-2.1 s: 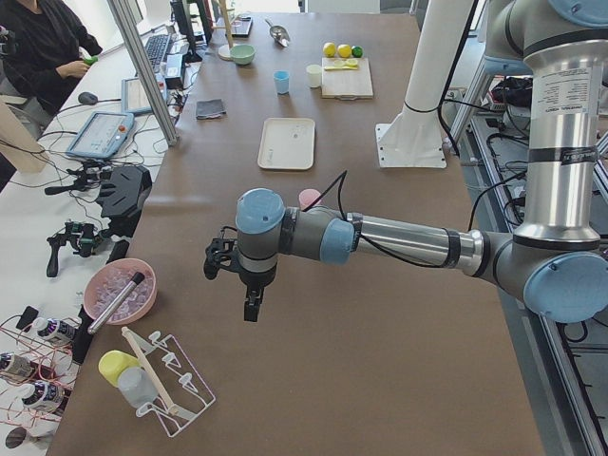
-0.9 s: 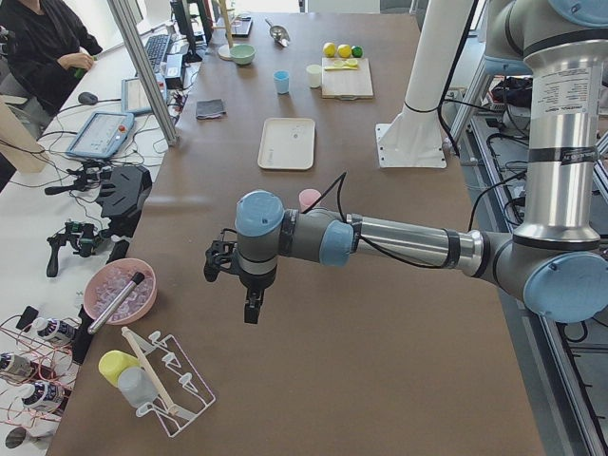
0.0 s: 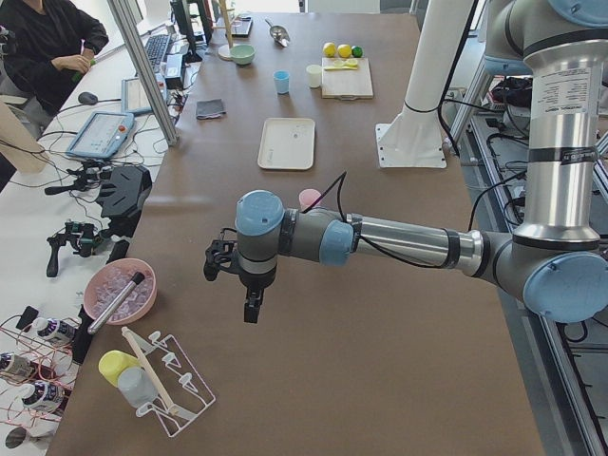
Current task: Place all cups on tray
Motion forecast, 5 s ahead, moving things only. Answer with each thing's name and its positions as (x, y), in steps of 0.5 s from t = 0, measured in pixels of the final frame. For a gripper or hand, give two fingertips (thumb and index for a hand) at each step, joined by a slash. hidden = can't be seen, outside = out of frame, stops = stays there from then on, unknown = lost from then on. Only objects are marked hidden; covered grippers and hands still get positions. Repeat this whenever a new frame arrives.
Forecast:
hand on the left: (85, 59)/(90, 65) (97, 55)/(101, 61) (108, 51)/(113, 57) (119, 47)/(124, 53) stops
robot's left gripper: (253, 318)/(260, 285) (253, 319)/(260, 286) (253, 318)/(260, 285) (252, 311)/(260, 279) (253, 294)/(262, 262) (250, 282)/(258, 250) (254, 267)/(260, 237) (263, 243)/(266, 216) (268, 234)/(270, 208) stops
robot's right gripper: (302, 8)/outside (302, 8)/outside (302, 7)/outside (300, 6)/outside (299, 9)/(298, 2) (300, 18)/(299, 11) (299, 23)/(298, 17) (298, 42)/(298, 35) (304, 62)/(303, 54) (311, 70)/(309, 62) (317, 73)/(315, 66)

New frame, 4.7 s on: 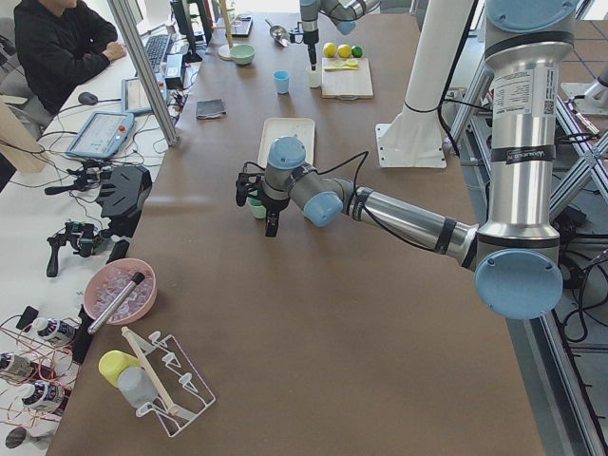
pink cup: hidden (310, 203) (310, 203) (310, 203) (310, 203) (310, 203) (305, 196) (298, 183) (290, 168) (285, 151) (288, 146)
pale yellow cup: (314, 76) (314, 76) (310, 73) (304, 72) (299, 77) (297, 83) hidden hidden hidden hidden hidden
robot's left gripper: (268, 234)/(270, 208) (269, 233)/(272, 207) (274, 229)/(276, 203) (282, 223)/(283, 200) (296, 216)/(297, 194) (306, 216)/(307, 197) (311, 211)/(311, 209) (303, 201)/(303, 200) (289, 171)/(289, 170) (285, 158)/(285, 157) (291, 153)/(291, 152)
robot's right gripper: (314, 72)/(312, 63) (317, 74)/(316, 69) (314, 71)/(314, 71) (303, 67)/(303, 66) (299, 73)/(299, 72) (298, 79)/(298, 79) (297, 87)/(297, 87) (297, 104)/(297, 103) (302, 113)/(301, 112) (300, 116)/(299, 112) (283, 93)/(284, 86)

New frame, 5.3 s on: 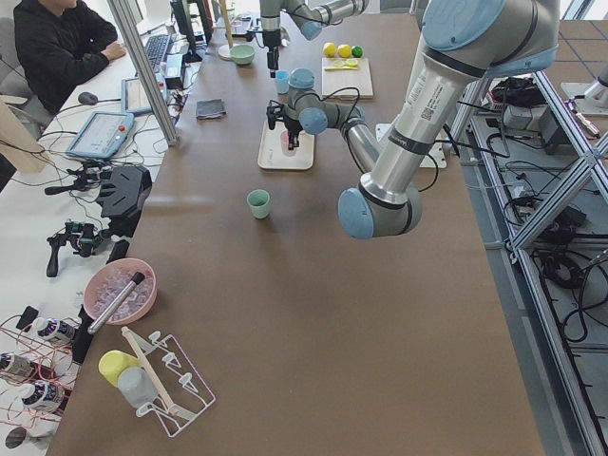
blue cup: (281, 82) (281, 82) (281, 82) (281, 82) hidden hidden hidden hidden (273, 97) (275, 104) (276, 109)
robot's left gripper: (291, 150)/(291, 150) (295, 153)/(295, 152) (298, 153)/(298, 152) (300, 151)/(298, 140) (297, 149)/(296, 132) (281, 148)/(282, 131) (261, 177)/(267, 159) (247, 211)/(255, 193) (247, 220)/(254, 203) (253, 213)/(256, 204) (256, 199)/(256, 198)
robot's right gripper: (274, 80)/(277, 73) (272, 68)/(275, 59) (278, 70)/(278, 60) (283, 76)/(283, 65) (285, 83)/(285, 76) (283, 81)/(283, 81) (278, 81)/(278, 80) (276, 87)/(276, 87) (274, 94)/(274, 94) (277, 104)/(277, 103) (276, 110)/(277, 110)

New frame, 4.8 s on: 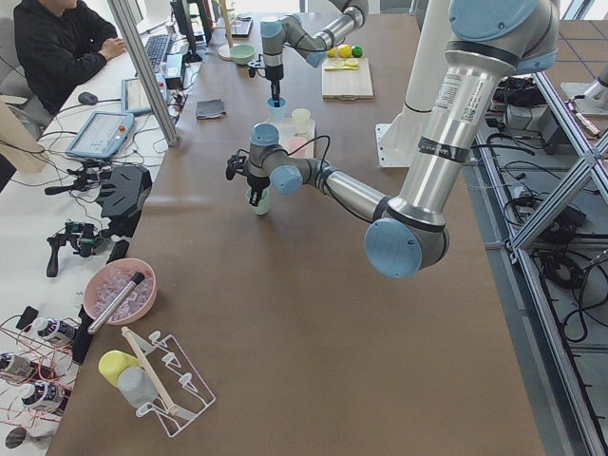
green cup: (258, 200) (261, 183) (263, 166) (266, 151) stops
blue cup: (276, 109) hidden hidden hidden hidden hidden hidden hidden hidden (274, 122) (274, 122)
robot's left gripper: (255, 206)/(256, 205) (255, 184)/(255, 183) (254, 167)/(254, 166) (265, 158)/(265, 157) (271, 153)/(271, 153) (269, 151)/(269, 151) (267, 151)/(267, 139) (253, 165)/(258, 147) (229, 221)/(239, 200) (219, 277)/(231, 251) (220, 312)/(231, 280)
robot's right gripper: (278, 108)/(278, 107) (275, 115)/(275, 114) (274, 118)/(274, 117) (264, 105)/(265, 99) (255, 88)/(258, 80) (255, 76)/(258, 69) (252, 61)/(254, 53) (256, 48)/(258, 41) (262, 43)/(264, 34) (272, 29)/(275, 21) (282, 17)/(283, 9)

